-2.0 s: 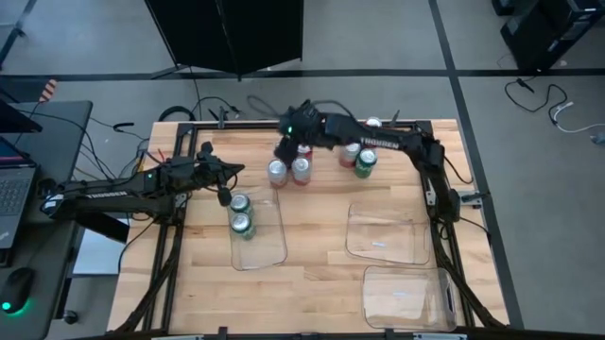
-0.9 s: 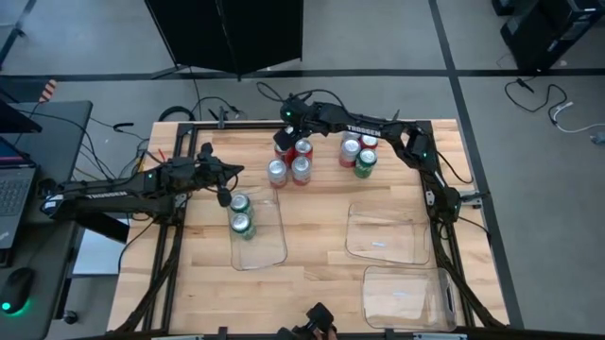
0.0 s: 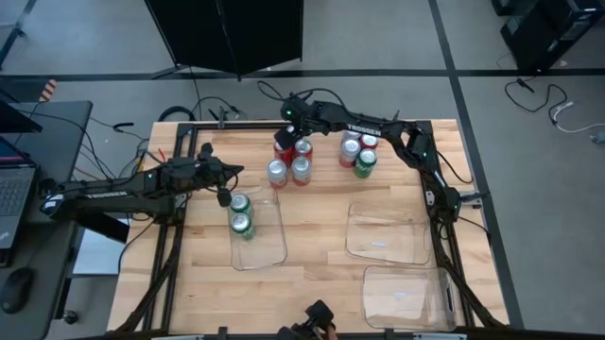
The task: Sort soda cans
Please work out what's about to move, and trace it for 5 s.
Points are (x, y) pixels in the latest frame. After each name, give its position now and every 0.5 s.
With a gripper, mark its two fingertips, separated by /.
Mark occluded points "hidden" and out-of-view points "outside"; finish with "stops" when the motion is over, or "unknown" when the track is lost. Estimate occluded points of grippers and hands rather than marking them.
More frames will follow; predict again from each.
green soda can: (293, 136) (294, 134) (298, 133) (303, 129) hidden hidden (266, 196) stops
robot's right gripper: (283, 136)/(298, 124) (285, 133)/(301, 123) (291, 137)/(306, 127) (296, 129)/(308, 119) (288, 163)/(297, 147) (265, 201)/(271, 184) (264, 200)/(270, 183) (263, 207)/(269, 191) (259, 207)/(267, 186) (274, 201)/(279, 183) (303, 181)/(304, 179)

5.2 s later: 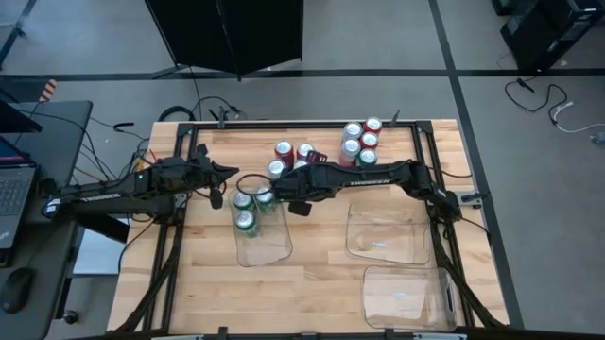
green soda can: (365, 163) (365, 163) (365, 163) (365, 163) hidden (363, 165) (345, 175) (303, 195) (273, 213) stops
robot's right gripper: (304, 180)/(304, 180) (317, 185)/(317, 185) (354, 178)/(354, 178) (358, 168)/(373, 161) (357, 160)/(378, 152) (357, 164)/(376, 156) (343, 174)/(356, 165) (296, 205)/(305, 189) (268, 221)/(274, 203) (267, 222)/(273, 205) (266, 222)/(271, 200)

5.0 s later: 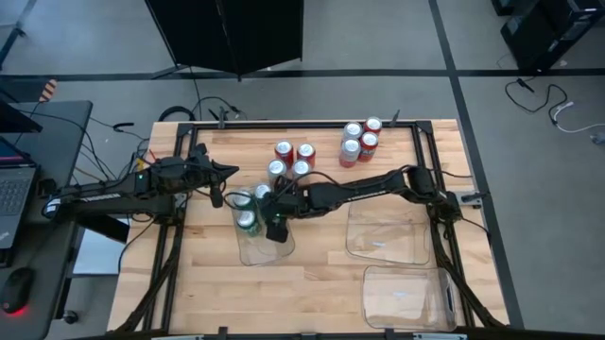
green soda can: (244, 203) (244, 203) (238, 195) (228, 178) (223, 171) (222, 170) (221, 152) (222, 135) (223, 127) stops
green soda can: (249, 223) (249, 223) (242, 213) (230, 194) (226, 186) (225, 186) (223, 169) (221, 153) (222, 145) stops
green soda can: (265, 197) (265, 197) (258, 189) (247, 173) (242, 165) (241, 164) (240, 149) (240, 134) (241, 127) stops
green soda can: (270, 215) (270, 216) (264, 207) (253, 189) (248, 180) (248, 179) (244, 165) (242, 151) (243, 144) stops
clear plastic tray: (262, 224) (262, 224) (255, 214) (244, 195) (239, 186) (238, 185) (233, 171) (232, 156) (231, 148) stops
clear plastic tray: (388, 234) (388, 234) (388, 234) (388, 234) (388, 234) (388, 234) (388, 234) (388, 234) (388, 234) (388, 234) (375, 232)
robot's left gripper: (239, 168)/(239, 168) (239, 169)/(239, 169) (241, 177)/(241, 177) (242, 187)/(242, 187) (243, 204)/(243, 204) (254, 227)/(254, 227) (238, 208)/(238, 208) (231, 188)/(231, 188) (232, 179)/(232, 179) (240, 184)/(240, 184) (250, 195)/(250, 195)
robot's right gripper: (266, 222)/(271, 200) (285, 249)/(285, 248) (282, 248)/(282, 248) (271, 222)/(271, 222) (265, 201)/(265, 201) (280, 207)/(280, 207) (286, 203)/(286, 203) (289, 203)/(289, 203) (301, 202)/(301, 202) (348, 213)/(348, 213) (330, 223)/(330, 223)

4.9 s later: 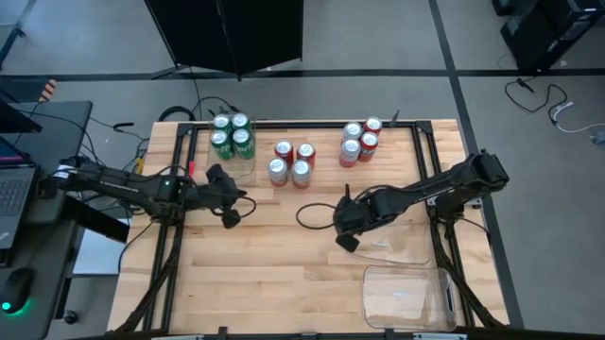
clear plastic tray: (388, 234) (340, 227) (337, 227) (337, 227) (328, 230) (317, 230) (307, 227) (303, 226) stops
robot's left gripper: (247, 193)/(247, 193) (262, 205)/(262, 205) (289, 220)/(289, 221) (293, 218)/(293, 218) (279, 241)/(279, 241) (282, 233)/(282, 233) (269, 201)/(269, 201) (254, 213)/(254, 213) (258, 226)/(258, 226) (260, 208)/(260, 208) (259, 167)/(259, 167)
robot's right gripper: (349, 225)/(349, 225) (303, 219)/(303, 219) (335, 217)/(335, 217) (377, 198)/(377, 198) (374, 212)/(374, 212) (363, 227)/(363, 227) (346, 244)/(346, 244) (349, 225)/(349, 225) (343, 226)/(343, 226) (320, 228)/(320, 228) (310, 197)/(311, 196)

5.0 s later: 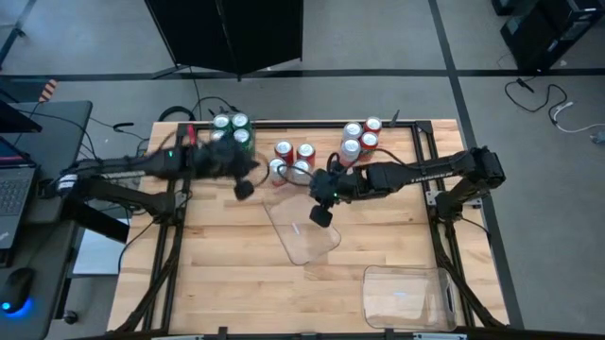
robot's left gripper: (260, 163)/(260, 163) (267, 150)/(268, 151) (277, 140)/(281, 153) (280, 143)/(285, 156) (282, 141)/(287, 154) (282, 138)/(287, 151) (275, 138)/(280, 151) (280, 136)/(285, 150) (275, 134)/(281, 145) (272, 132)/(277, 143) (274, 143)/(275, 145)
robot's right gripper: (310, 196)/(311, 194) (315, 191)/(316, 190) (329, 195)/(329, 195) stops

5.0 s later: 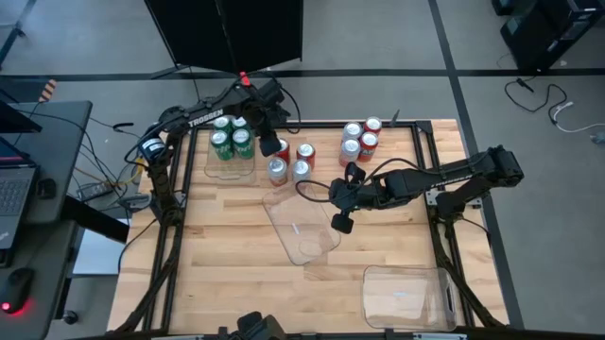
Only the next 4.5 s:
red soda can: (281, 153) (281, 153) (281, 153) (281, 153) (282, 152) (281, 150) (283, 139) (281, 156) (278, 179) (275, 202)
robot's left gripper: (274, 143)/(275, 145) (280, 135)/(286, 149) (278, 137)/(284, 153) (277, 135)/(284, 151) (280, 141)/(286, 155) (278, 141)/(282, 153) (280, 123)/(285, 136) (276, 127)/(280, 142) (277, 161)/(276, 177) (278, 190)/(273, 205)

